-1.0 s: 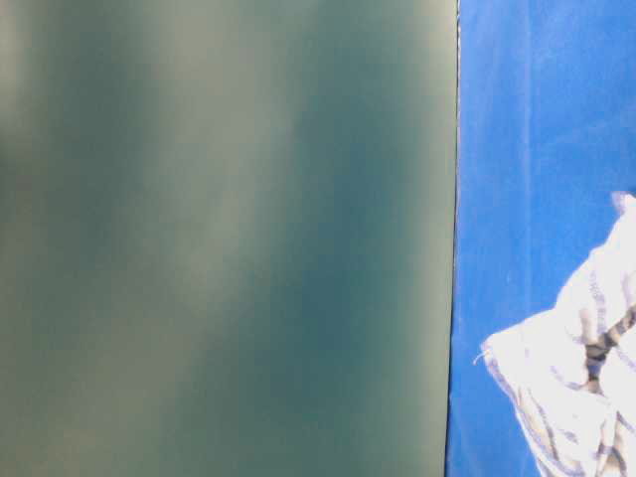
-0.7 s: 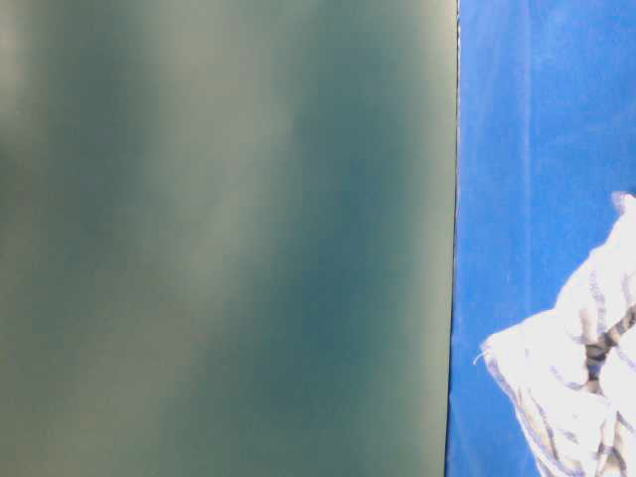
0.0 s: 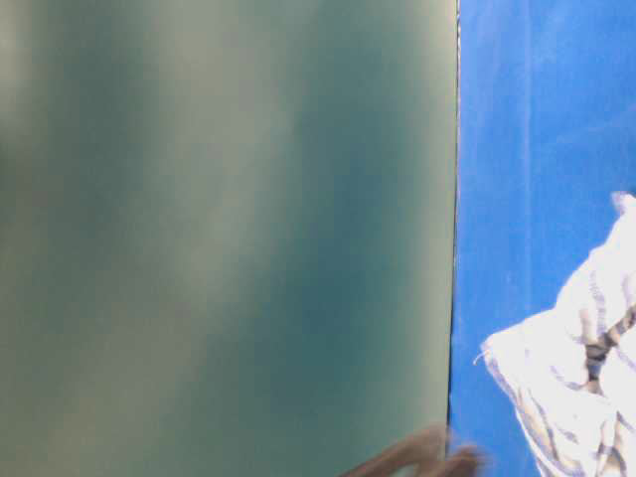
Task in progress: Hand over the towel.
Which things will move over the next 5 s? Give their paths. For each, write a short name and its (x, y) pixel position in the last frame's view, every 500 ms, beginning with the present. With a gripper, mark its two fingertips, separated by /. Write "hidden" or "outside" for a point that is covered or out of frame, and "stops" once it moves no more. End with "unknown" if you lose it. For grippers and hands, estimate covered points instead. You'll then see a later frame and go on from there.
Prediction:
white towel with blue stripes: (581, 363) (599, 347) (566, 339) (353, 295) (175, 259) (179, 263) (183, 273) (201, 329) (219, 385) (221, 382) (215, 308)
left gripper: (479, 452)/(443, 429) (633, 414)/(591, 406) (582, 400)/(563, 396) (300, 365)/(296, 362) (62, 336)/(72, 333) (64, 336)/(74, 333) (66, 337)/(76, 334) (72, 340)/(83, 338) (78, 342)/(90, 342) (50, 359)/(82, 355) (23, 439)/(66, 412)
right gripper: outside outside outside outside outside outside (129, 184)/(162, 190) (164, 267)/(184, 264) (199, 351)/(207, 339) (203, 353)/(209, 340) (205, 266)/(215, 259)

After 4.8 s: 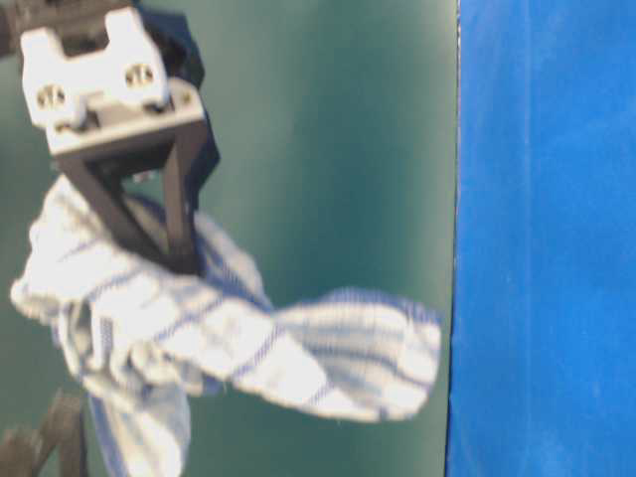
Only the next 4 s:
white towel with blue stripes: (199, 323) (244, 279) (386, 264) (556, 278) (563, 282) (566, 293) (568, 303) stops
left gripper: (18, 430)/(70, 395) (32, 454)/(60, 443) (45, 465)/(59, 470) (60, 457)/(75, 462) (72, 452)/(86, 457) (72, 452)/(86, 457) (72, 452)/(86, 457) (67, 461)/(83, 468) outside
right gripper: (191, 285)/(201, 277) (232, 232)/(241, 225) (389, 215)/(395, 207) (594, 230)/(594, 221) (547, 216)/(545, 208) (379, 195)/(384, 187) (210, 174)/(222, 165) (165, 148)/(181, 143) (110, 9)/(120, 6)

